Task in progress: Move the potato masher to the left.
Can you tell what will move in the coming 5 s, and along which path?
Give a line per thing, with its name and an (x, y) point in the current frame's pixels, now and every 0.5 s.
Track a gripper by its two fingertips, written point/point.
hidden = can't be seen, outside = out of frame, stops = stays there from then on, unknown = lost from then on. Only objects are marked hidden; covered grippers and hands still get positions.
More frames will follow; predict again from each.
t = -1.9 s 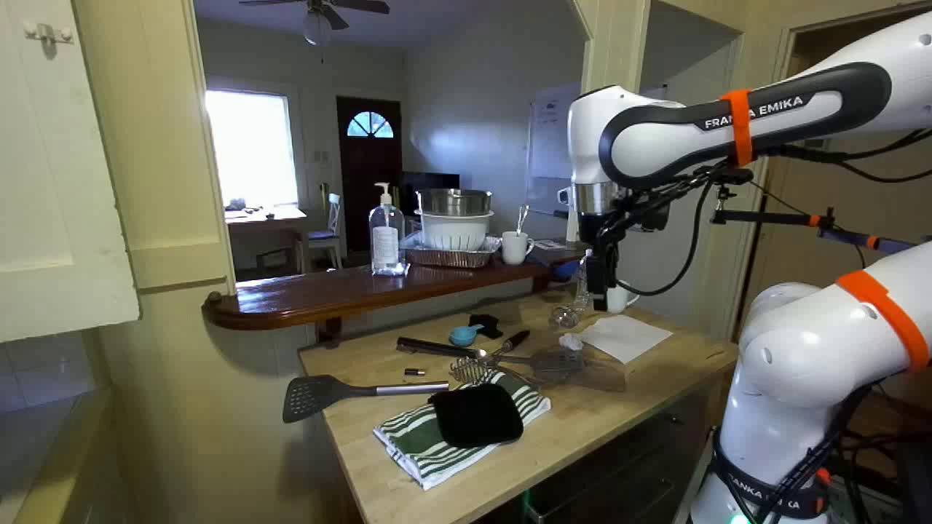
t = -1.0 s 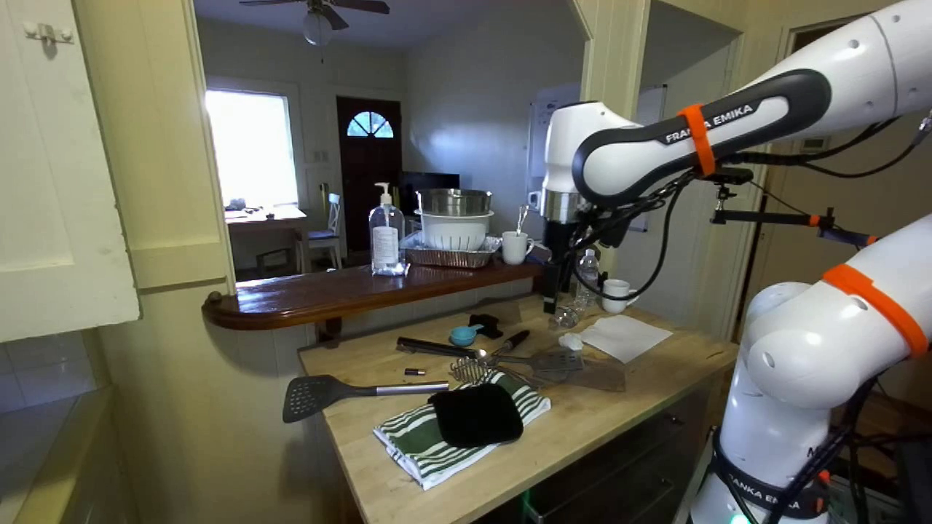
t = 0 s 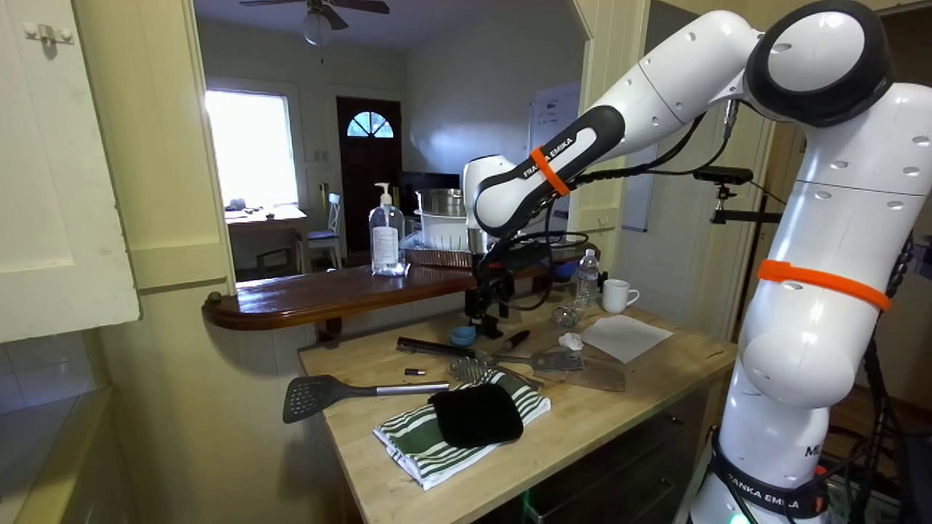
metal potato masher with black handle: (489, 358) (489, 358) (489, 358) (489, 358) (489, 358) (499, 356) (498, 345) (504, 338) (493, 339) (481, 340) (459, 346)
gripper: (503, 317)/(482, 333) (498, 327)/(475, 342) (482, 351)/(464, 361) (478, 358)/(461, 367) (471, 364)/(466, 367) (469, 363)/(467, 364) (469, 348)/(468, 348) (493, 340)/(492, 341) (496, 338)/(496, 339) (493, 343)/(495, 344) (491, 344)/(493, 345)

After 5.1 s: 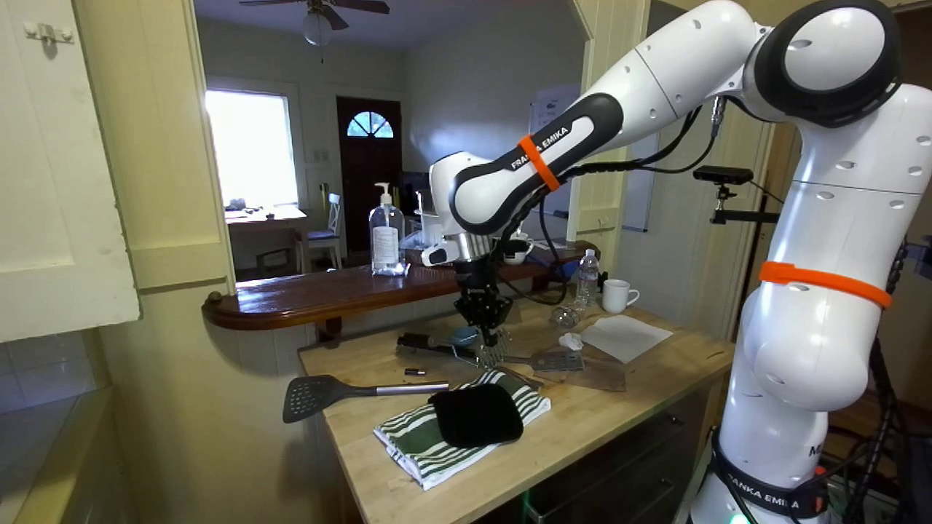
metal potato masher with black handle: (456, 346) (444, 348) (438, 350) (426, 352) (412, 354) (397, 358) (385, 362) (379, 366) stops
gripper: (491, 344)/(493, 344) (494, 336)/(496, 336) (492, 338)/(494, 337) (480, 341)/(482, 341) (471, 344)/(473, 344) (458, 348)/(461, 348) (443, 351)/(446, 351) (436, 358)/(438, 358) (428, 357)/(441, 357) (407, 331)/(440, 334) (418, 301)/(450, 306)

